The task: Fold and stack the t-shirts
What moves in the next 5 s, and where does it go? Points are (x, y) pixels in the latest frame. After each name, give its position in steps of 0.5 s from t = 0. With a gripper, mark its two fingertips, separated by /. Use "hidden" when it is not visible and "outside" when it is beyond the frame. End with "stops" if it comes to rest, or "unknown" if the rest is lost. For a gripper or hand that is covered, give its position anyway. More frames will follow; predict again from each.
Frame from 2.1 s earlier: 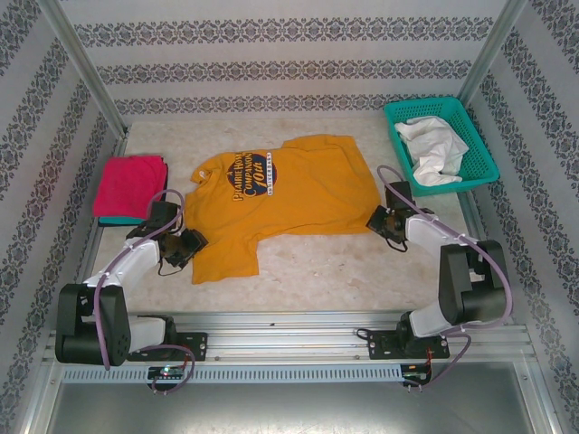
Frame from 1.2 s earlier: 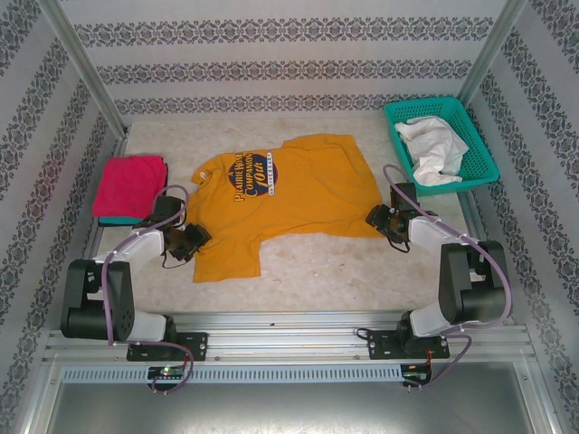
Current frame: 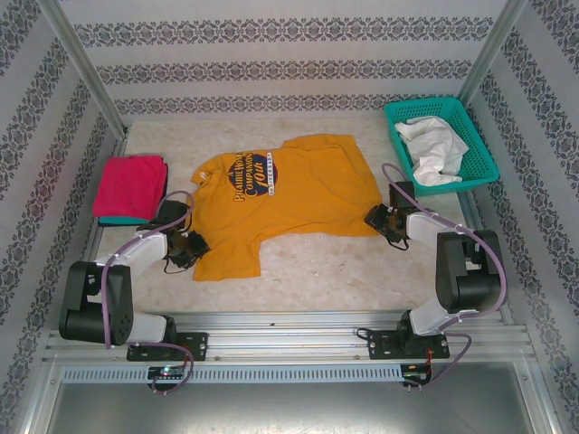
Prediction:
orange t-shirt: (279, 201) (278, 200) (280, 202) (282, 197) (296, 203) (283, 160) (261, 78) (269, 122) (275, 176) (277, 189) (278, 199)
robot's left gripper: (201, 256)/(205, 253) (204, 250)/(204, 250) (202, 243)/(202, 243) (174, 199)/(174, 199) (167, 177)/(167, 177) (171, 112)/(171, 112) (118, 7)/(118, 7) (155, 130)/(155, 130) (184, 234)/(184, 234) (182, 247)/(186, 243) (180, 223)/(202, 202)
robot's right gripper: (370, 220)/(382, 229) (369, 227)/(387, 236) (379, 227)/(379, 227) (406, 191)/(406, 191) (404, 167)/(404, 167) (368, 94)/(368, 94) outside (380, 121)/(380, 121) (365, 237)/(365, 237) (375, 252)/(384, 258) (365, 219)/(389, 230)

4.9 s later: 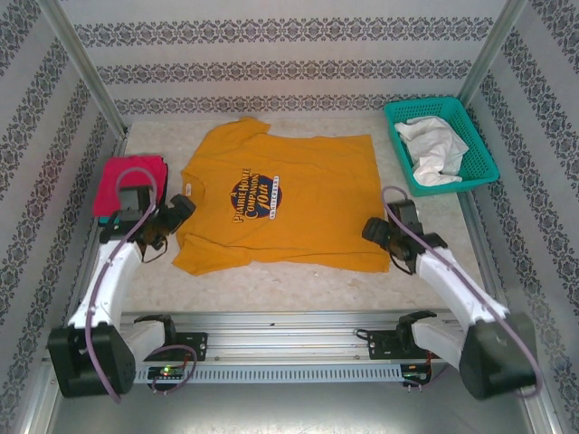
robot's left gripper: (169, 231)/(190, 209) (200, 210)/(221, 192) (200, 209)/(220, 190) (184, 220)/(198, 209) (203, 262)/(203, 262) (216, 290)/(216, 290) (207, 273)/(217, 266) (185, 265)/(199, 258) (190, 277)/(202, 271) (190, 277)/(201, 271) (194, 271)/(202, 267)
robot's right gripper: (371, 229)/(395, 241) (349, 194)/(370, 203) (353, 170)/(372, 180) (336, 166)/(358, 174) (328, 185)/(351, 192) (339, 186)/(362, 193) (347, 189)/(370, 197) (350, 191)/(373, 200) (351, 193)/(374, 203) (351, 195)/(374, 205) (351, 198)/(374, 208)

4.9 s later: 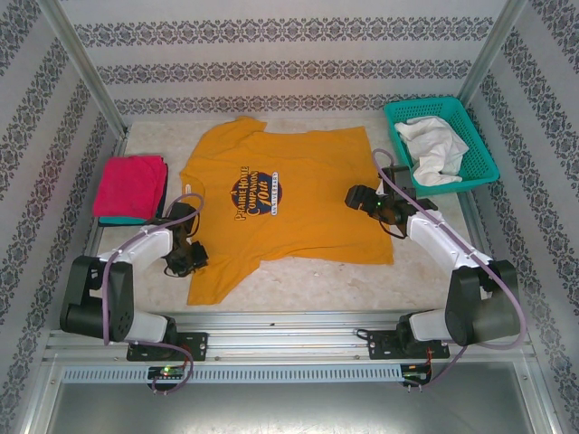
robot's right gripper: (351, 198)/(374, 208) (353, 198)/(376, 208) (380, 253)/(399, 263) (378, 256)/(391, 266) (380, 254)/(386, 259) (392, 247)/(392, 247) (394, 257)/(394, 257) (393, 238)/(404, 246) (390, 262)/(398, 270) (398, 261)/(398, 261) (406, 263)/(406, 263)

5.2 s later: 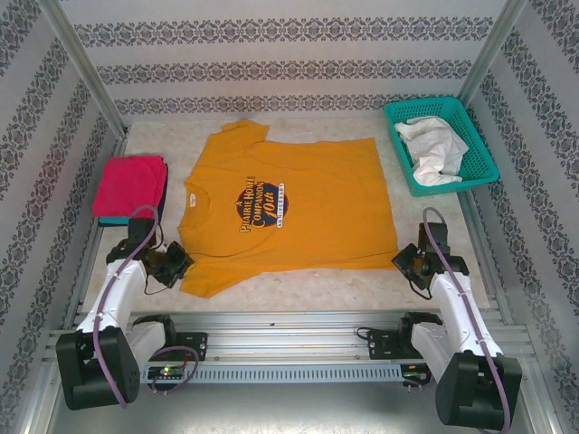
orange t-shirt: (281, 208) (282, 199) (283, 191) (283, 186) (283, 183) (283, 181) (282, 181) (282, 181) (282, 182) (281, 202) (280, 217)
robot's left gripper: (192, 266)/(192, 266) (188, 251)/(188, 251) (184, 223)/(184, 223) (182, 195)/(182, 195) (184, 185)/(184, 185) (185, 184)/(185, 184) (186, 192)/(186, 192) (171, 200)/(195, 181) (203, 215)/(225, 196) (195, 235)/(216, 215) (187, 239)/(209, 218)
robot's right gripper: (404, 265)/(404, 265) (404, 256)/(404, 256) (405, 225)/(405, 225) (400, 211)/(400, 211) (397, 204)/(397, 204) (396, 197)/(396, 197) (391, 191)/(391, 191) (375, 182)/(398, 192) (341, 206)/(363, 214) (351, 232)/(372, 242) (353, 232)/(375, 243)

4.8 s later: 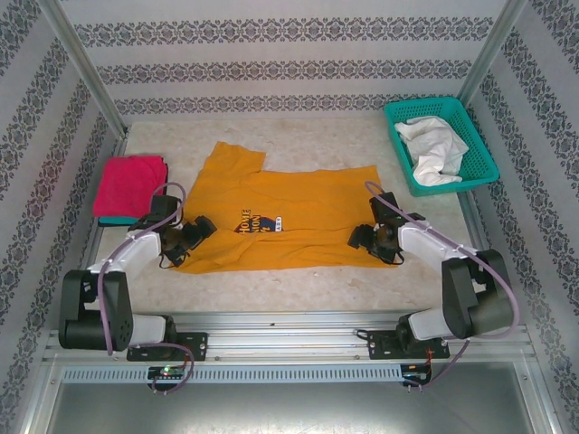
robot's left gripper: (190, 253)/(212, 232) (188, 187)/(206, 170) (197, 163)/(207, 158) (205, 165)/(210, 162) (208, 165)/(208, 165) (209, 166)/(209, 166) (209, 166)/(209, 166) (210, 166)/(210, 166) (208, 162)/(208, 162) (202, 158)/(202, 158) (197, 167)/(197, 167)
robot's right gripper: (355, 244)/(376, 255) (341, 205)/(362, 214) (339, 205)/(360, 215) (339, 206)/(360, 215) (357, 181)/(376, 190) (368, 165)/(377, 170) (366, 164)/(374, 169) (370, 167)/(370, 167) (373, 165)/(373, 165) (380, 167)/(380, 167) (389, 177)/(389, 177)

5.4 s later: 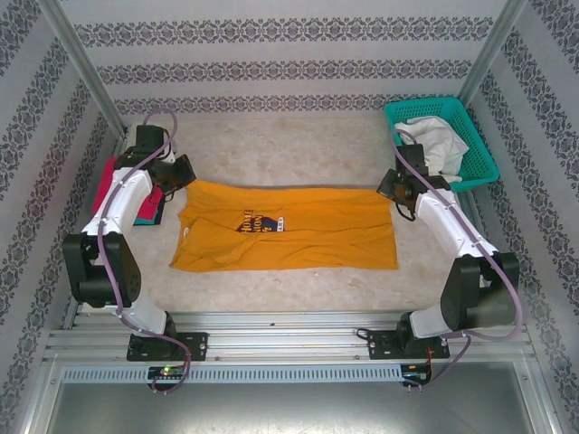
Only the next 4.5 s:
orange t-shirt: (286, 228) (286, 233) (287, 238) (287, 241) (287, 241) (287, 241) (287, 239) (290, 230) (292, 222) (291, 219)
robot's left gripper: (192, 178)/(192, 178) (190, 195)/(190, 195) (189, 207)/(189, 207) (186, 226)/(186, 226) (186, 245)/(186, 245) (175, 245)/(201, 230) (202, 247)/(227, 232) (215, 200)/(239, 186) (223, 166)/(247, 155) (209, 155)/(236, 144)
robot's right gripper: (394, 189)/(394, 189) (396, 203)/(396, 203) (397, 221)/(397, 221) (397, 238)/(397, 238) (394, 252)/(394, 252) (382, 230)/(404, 241) (332, 222)/(353, 228) (329, 227)/(357, 235) (311, 242)/(339, 245) (295, 198)/(321, 200)

